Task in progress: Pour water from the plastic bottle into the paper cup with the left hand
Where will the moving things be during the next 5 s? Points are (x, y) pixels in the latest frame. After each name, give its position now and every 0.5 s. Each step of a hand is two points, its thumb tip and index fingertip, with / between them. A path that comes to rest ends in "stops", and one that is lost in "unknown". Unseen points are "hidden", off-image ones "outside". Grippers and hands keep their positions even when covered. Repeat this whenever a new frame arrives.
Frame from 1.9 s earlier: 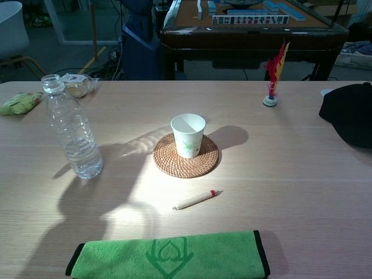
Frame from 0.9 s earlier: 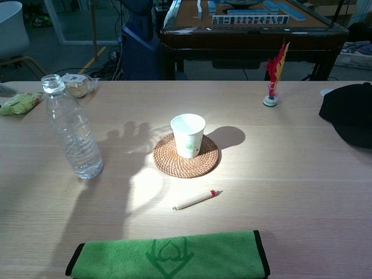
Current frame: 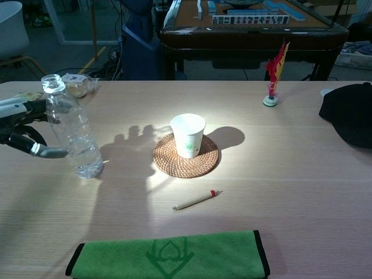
clear plastic bottle: (73, 129) (83, 129) (83, 129) (87, 129) (92, 132) (102, 114) (114, 111) (125, 115) (127, 115) (127, 112) (125, 107)
left robot hand: (67, 153)/(71, 103) (91, 155)/(71, 112) (98, 149)/(74, 109) (109, 148)/(85, 115) (115, 144)/(92, 115) (125, 134)/(104, 99) (129, 133)/(118, 97) (131, 136)/(131, 94) (127, 136)/(135, 93) (125, 133)/(136, 92) (123, 128)/(137, 88)

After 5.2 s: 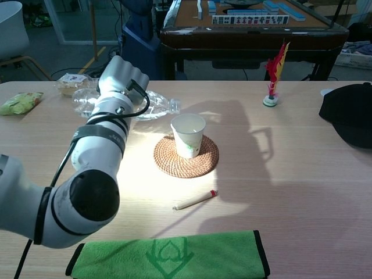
clear plastic bottle: (124, 104) (124, 103) (123, 102) (122, 101) (122, 104) (122, 111) (141, 112) (121, 101) (90, 80) (69, 90) (53, 110)
left robot hand: (121, 125)/(137, 85) (120, 124)/(138, 86) (119, 123)/(138, 85) (118, 122)/(137, 84) (118, 125)/(137, 87) (119, 132)/(135, 92) (141, 133)/(146, 92) (138, 118)/(123, 85) (115, 92)/(90, 70) (95, 104)/(71, 78) (78, 123)/(53, 96)

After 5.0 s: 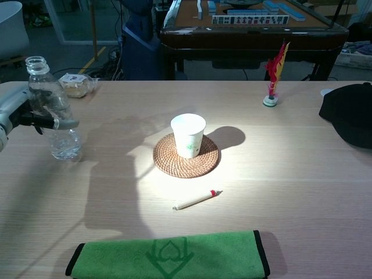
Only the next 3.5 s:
clear plastic bottle: (53, 110) (49, 119) (50, 121) (47, 118) (42, 119) stops
left robot hand: (78, 123)/(53, 96) (74, 133)/(49, 102) (72, 144)/(48, 107) (65, 143)/(38, 101) (57, 138)/(32, 99) (42, 141)/(25, 95) (26, 148)/(15, 96) outside

